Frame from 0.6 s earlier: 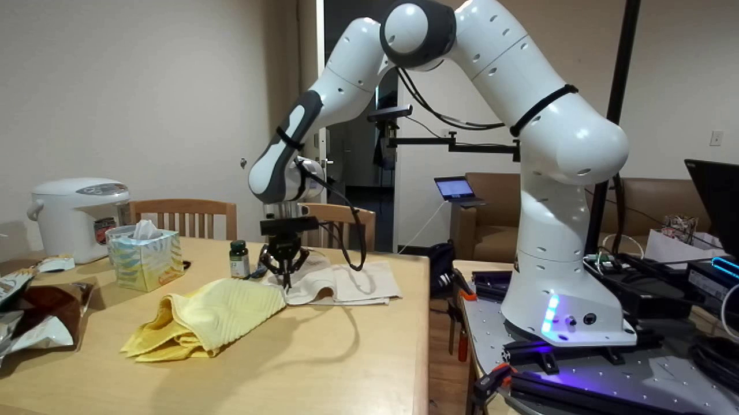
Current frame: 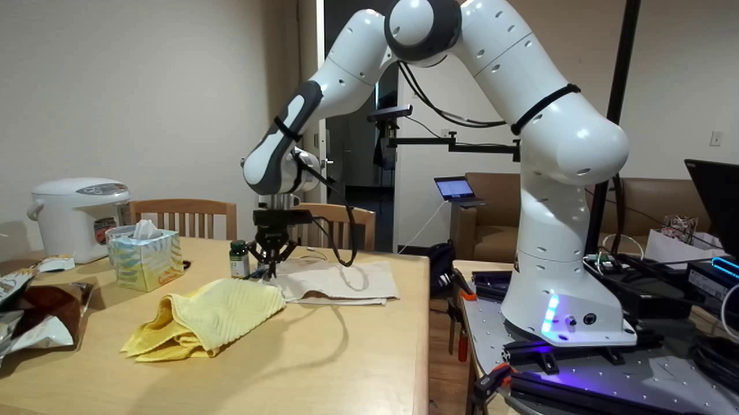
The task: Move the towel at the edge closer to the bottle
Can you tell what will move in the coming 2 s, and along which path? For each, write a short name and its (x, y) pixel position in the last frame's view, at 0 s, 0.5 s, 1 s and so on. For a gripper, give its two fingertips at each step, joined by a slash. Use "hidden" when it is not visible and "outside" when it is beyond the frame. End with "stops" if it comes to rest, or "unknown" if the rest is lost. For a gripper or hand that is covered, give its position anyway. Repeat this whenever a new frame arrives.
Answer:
gripper: (273, 277)/(272, 277) (263, 273)/(262, 273) (258, 277)/(257, 277) (264, 282)/(247, 284) (272, 278)/(241, 281)

